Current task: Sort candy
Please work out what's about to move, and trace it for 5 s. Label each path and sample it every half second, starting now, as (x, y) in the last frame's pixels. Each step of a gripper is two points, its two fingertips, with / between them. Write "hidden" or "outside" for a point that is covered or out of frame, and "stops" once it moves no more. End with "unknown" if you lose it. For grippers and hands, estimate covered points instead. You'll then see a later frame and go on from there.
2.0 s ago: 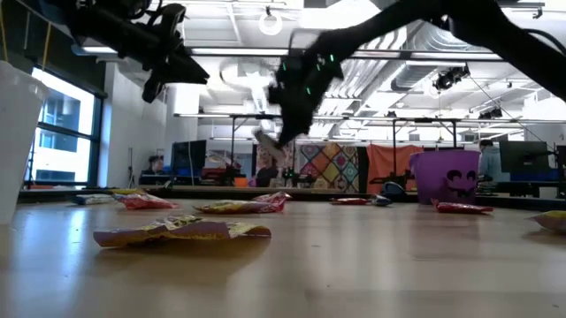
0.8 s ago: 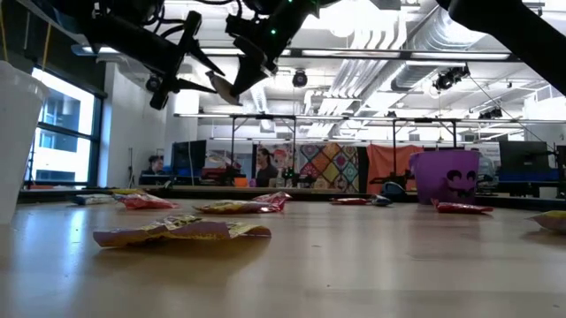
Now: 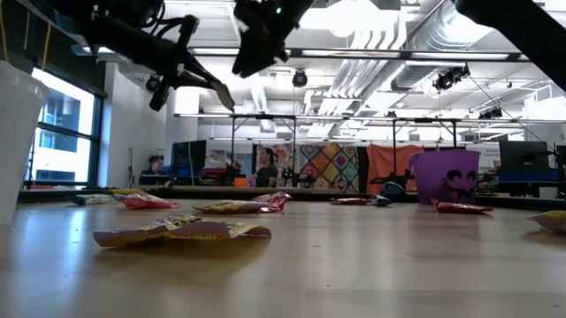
silver-brown candy bar: (222, 94) (212, 43) (149, 35) (53, 37) hidden hidden hidden hidden hidden hidden hidden
silver-white candy bar: (93, 200) (93, 200) (93, 200) (93, 200) (93, 200) (93, 200) (93, 200) (93, 200) (92, 200) (97, 196) (116, 142)
robot's left gripper: (218, 86)/(218, 85) (202, 35)/(202, 35) (146, 37)/(146, 36) (29, 41)/(29, 40) outside outside (107, 109)/(113, 105) (102, 163)/(119, 163) (84, 201)/(102, 202) (92, 203)/(104, 203) (131, 161)/(135, 159)
robot's right gripper: (235, 72)/(242, 76) (236, 56)/(237, 56) (225, 60)/(226, 60) (302, 51)/(302, 51) (322, 48)/(322, 48) (322, 48)/(322, 48) (322, 51)/(322, 51) (322, 61)/(322, 61) (320, 60)/(320, 60) (316, 56)/(316, 56) (314, 55)/(314, 55)

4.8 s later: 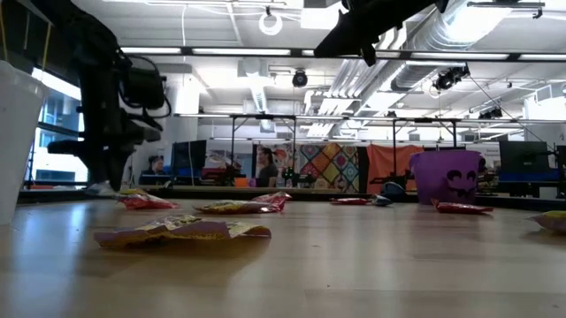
silver-white candy bar: (101, 190) (140, 71) hidden hidden hidden hidden hidden hidden hidden hidden hidden
robot's left gripper: (109, 190)/(114, 189) (149, 74)/(153, 69) (26, 18)/(30, 10) outside outside/(3, 53) (112, 49)/(121, 30) (161, 116)/(161, 115) (137, 164)/(142, 169) (135, 181)/(141, 188) (130, 191)/(135, 197) (164, 162)/(164, 162)

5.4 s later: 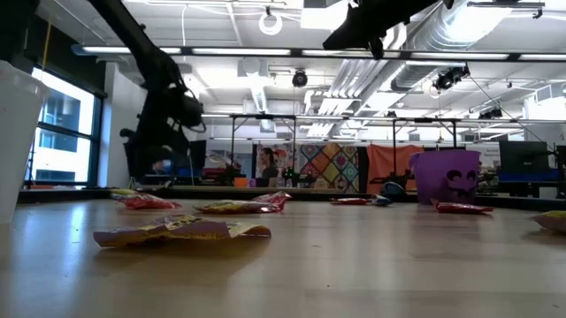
small yellow candy packet: (128, 193) (127, 193) (141, 187) hidden hidden hidden hidden hidden hidden hidden (392, 81)
robot's left gripper: (132, 176)/(137, 180) (122, 192)/(126, 199) (132, 194)/(132, 194) (223, 107)/(223, 107) outside outside outside outside outside outside (290, 29)/(290, 20)
robot's right gripper: (323, 47)/(323, 47) (323, 46)/(323, 46) (323, 46)/(323, 46) (320, 37)/(320, 37) outside/(312, 14) outside outside outside outside outside (406, 90)/(407, 90)

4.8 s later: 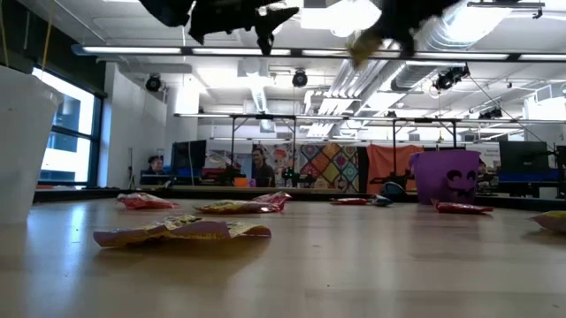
small yellow candy packet: (363, 48) (435, 131) hidden hidden hidden hidden hidden hidden hidden hidden hidden
red candy wrapper: (272, 198) (272, 198) (272, 198) (272, 198) (272, 198) (272, 198) (272, 198) (273, 198) (276, 186) (292, 124) (343, 80)
robot's left gripper: (297, 9)/outside (278, 47)/(279, 42) (261, 47)/(261, 45) (237, 75)/(237, 75) (225, 81)/(225, 81) (222, 71)/(222, 71) stops
robot's right gripper: (357, 39)/(357, 40) (427, 125)/(427, 125) (427, 154)/(434, 153) (398, 118)/(407, 119) (309, 115)/(320, 123) (284, 149)/(297, 156) (273, 176)/(285, 182) (276, 195)/(288, 199) (283, 188)/(284, 188) (294, 115)/(294, 115) (334, 43)/(334, 43)

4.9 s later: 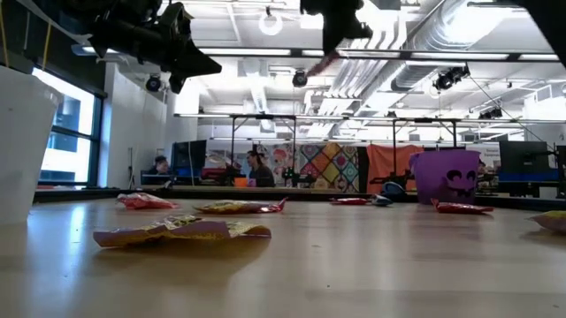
red candy wrapper: (323, 64) (425, 147) (506, 214) (505, 214) (503, 197) (522, 119) (541, 41) hidden hidden hidden hidden
robot's left gripper: (221, 70)/(221, 70) (222, 69)/(222, 69) (222, 69)/(222, 69) (221, 71)/(221, 71) (220, 72)/(220, 72) (220, 72)/(220, 72) (220, 72)/(220, 72) (220, 72)/(220, 72) (220, 72)/(220, 72) (216, 81)/(216, 81) (214, 81)/(214, 81)
robot's right gripper: (327, 55)/(327, 55) (471, 29)/(471, 30) (542, 85)/(554, 93) (493, 210)/(523, 220) (485, 216)/(501, 223) (492, 201)/(493, 202) (550, 43)/(550, 44) outside outside outside (524, 65)/(543, 87)

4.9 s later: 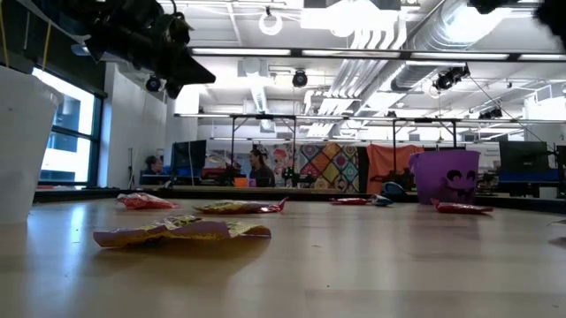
yellow candy packet: (561, 222) (561, 222) (561, 222) (542, 166) (416, 125) (432, 140) hidden hidden hidden hidden hidden
robot's left gripper: (215, 80)/(215, 80) (212, 85)/(212, 85) (211, 87)/(211, 87) (211, 87)/(211, 87) (212, 86)/(212, 86) (214, 82)/(214, 82) (214, 83)/(214, 83) (214, 83)/(214, 83) (197, 110)/(197, 110) (200, 155)/(200, 154) (221, 176)/(224, 171)
robot's right gripper: (564, 25)/outside (548, 164)/outside outside (534, 169)/(536, 170) (407, 122)/(407, 122) (427, 136)/(427, 136) (435, 161)/(440, 160) (412, 117)/(428, 115) (381, 128)/(383, 129) (374, 114)/(374, 114) (382, 103)/(382, 103)

